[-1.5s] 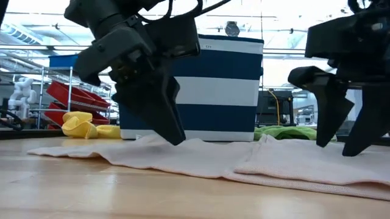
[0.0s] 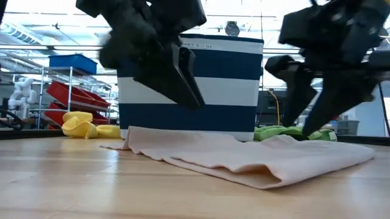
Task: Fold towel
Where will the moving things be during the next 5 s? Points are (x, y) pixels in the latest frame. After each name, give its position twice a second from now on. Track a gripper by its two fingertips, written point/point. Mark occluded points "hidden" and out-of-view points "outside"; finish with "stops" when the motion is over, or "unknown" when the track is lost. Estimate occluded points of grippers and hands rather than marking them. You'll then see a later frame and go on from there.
robot's left gripper: (203, 102)/(197, 104) (215, 96)/(213, 88) (194, 108)/(195, 111) (175, 119)/(176, 123) (165, 126)/(167, 129) (164, 129)/(165, 132) (171, 129)/(171, 129) (180, 119)/(179, 119) (189, 112)/(189, 112) (188, 112)/(188, 112) (191, 110)/(191, 110)
robot's right gripper: (301, 133)/(284, 126) (282, 135)/(267, 130) (259, 127)/(248, 121) (233, 119)/(225, 114) (227, 117)/(220, 113) (229, 123)/(221, 119) (229, 130)/(221, 125) (228, 128)/(220, 124) (228, 134)/(219, 130) (222, 135)/(214, 131) (218, 134)/(218, 133)

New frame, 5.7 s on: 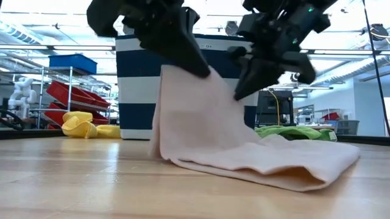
pale pink towel: (241, 140) (265, 140) (274, 147) (283, 154) (300, 148) (304, 151) (310, 150) (318, 149) (322, 158) (327, 167) (329, 170)
robot's left gripper: (208, 67)/(207, 67) (227, 44)/(227, 43) (232, 68)/(231, 68) (256, 67)/(256, 67) (289, 42)/(289, 42) (294, 78)/(294, 78) (308, 56)/(308, 56) (314, 45)/(314, 45) (314, 45)/(314, 45) (342, 59)/(346, 48) (336, 69)/(340, 55)
robot's right gripper: (235, 99)/(235, 99) (265, 109)/(265, 109) (269, 110)/(269, 110) (294, 107)/(294, 107) (311, 114)/(311, 114) (320, 119)/(320, 119) (337, 120)/(337, 120) (341, 105)/(329, 106) (349, 91)/(320, 96) (335, 81)/(310, 84) (342, 78)/(317, 83)

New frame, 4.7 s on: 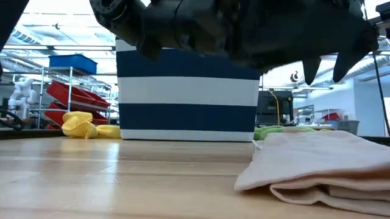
pale pink towel: (329, 170) (329, 170) (329, 170) (329, 170) (311, 167) (292, 164) (286, 161) (280, 158) (270, 156) stops
robot's left gripper: (352, 28)/(362, 6) (319, 100)/(321, 91) (291, 133)/(290, 136) (294, 129)/(292, 134) (290, 133)/(286, 140) (272, 144)/(269, 150) (240, 156)/(237, 162) (247, 148)/(247, 154) (253, 128)/(251, 131) (255, 127)/(252, 131) (253, 129)/(249, 132)
robot's right gripper: (333, 81)/(309, 84) (362, 71)/(333, 80) outside/(371, 107) outside outside/(351, 166) (335, 169)/(308, 161) (308, 161)/(290, 153) (312, 137)/(295, 134) (299, 133)/(281, 126) (279, 132)/(263, 121) (278, 133)/(265, 126)

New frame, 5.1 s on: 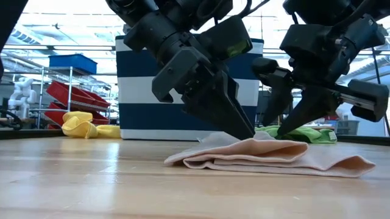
pale pink towel: (268, 156) (262, 156) (257, 155) (254, 154) (251, 153) (251, 145) (308, 142) (329, 149) (335, 153) (335, 153) (330, 155)
robot's left gripper: (253, 129)/(249, 132) (255, 127)/(251, 129) (254, 128)/(250, 131) (254, 128)/(250, 131) (254, 128)/(250, 130) (244, 91)/(242, 92) (244, 74)/(241, 74) (244, 74)/(242, 74) stops
robot's right gripper: (277, 133)/(264, 126) (275, 150)/(260, 142) (270, 141)/(256, 134) (270, 152)/(261, 147) (255, 140)/(254, 140) (251, 125)/(251, 125) (290, 93)/(290, 93) (343, 111)/(343, 111) (388, 116)/(364, 117) outside outside

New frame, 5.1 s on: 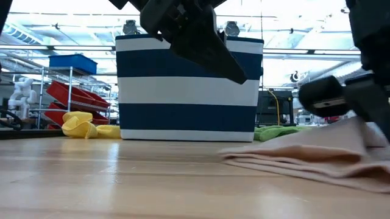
pale pink towel: (329, 156) (283, 147) (268, 144) (265, 142) (262, 141) (261, 141) (258, 141) (253, 140) (250, 139) (234, 138) (213, 137)
robot's left gripper: (244, 76)/(242, 73) (220, 97)/(212, 97) (215, 114)/(208, 117) (213, 131)/(208, 136) (207, 136)/(204, 140) (202, 137)/(200, 141) (195, 141)/(195, 141) (194, 133)/(194, 133) (190, 125)/(190, 125) (186, 106)/(186, 106) (172, 110)/(172, 110)
robot's right gripper: outside (273, 142)/(259, 137) (254, 130)/(242, 126) (284, 154)/(271, 149) (275, 152)/(264, 147) (275, 152)/(264, 147) (273, 151)/(263, 146) (266, 145)/(256, 141) (247, 138)/(242, 134) (244, 160)/(239, 155) (242, 159)/(238, 154)

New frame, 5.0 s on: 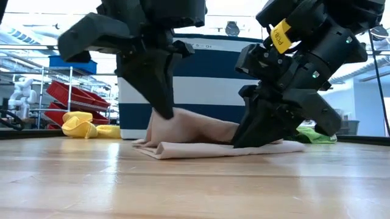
pale pink towel: (213, 137) (204, 139) (210, 144) (210, 144) (208, 144) (207, 142) (227, 135) (251, 133) (293, 142) (316, 135) (311, 164)
robot's left gripper: (172, 110)/(172, 110) (183, 107)/(183, 107) (184, 121)/(184, 121) (184, 120)/(184, 120) (184, 120)/(184, 120) (184, 120)/(184, 120) (200, 79)/(200, 79) (230, 62)/(230, 62) (281, 60)/(280, 58) (307, 37)/(306, 32) (308, 36)/(307, 31)
robot's right gripper: (242, 159)/(238, 154) (252, 151)/(247, 146) (275, 112)/(266, 106) (277, 147)/(267, 140) (272, 145)/(266, 141) (262, 139)/(261, 138) (259, 109)/(259, 109) (286, 111)/(286, 111) (300, 118)/(294, 115) (306, 123)/(291, 120) (300, 136)/(287, 132)

